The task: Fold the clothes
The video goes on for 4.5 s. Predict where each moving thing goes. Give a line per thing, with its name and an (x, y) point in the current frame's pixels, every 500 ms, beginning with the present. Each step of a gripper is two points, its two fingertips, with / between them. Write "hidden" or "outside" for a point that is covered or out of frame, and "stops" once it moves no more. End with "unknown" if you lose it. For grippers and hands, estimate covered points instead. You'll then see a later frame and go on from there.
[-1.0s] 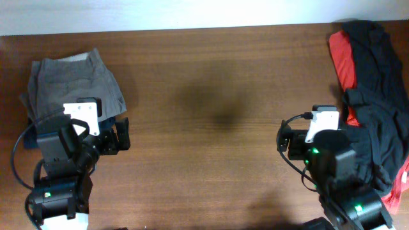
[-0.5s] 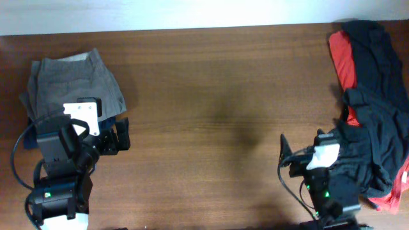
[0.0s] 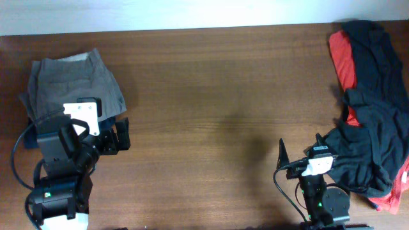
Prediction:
robot's left gripper: (90, 121)/(126, 120) (90, 121)/(126, 120) (90, 121)/(126, 120) (87, 126)/(125, 126) (92, 143)/(130, 143) (101, 147)/(136, 146) stops

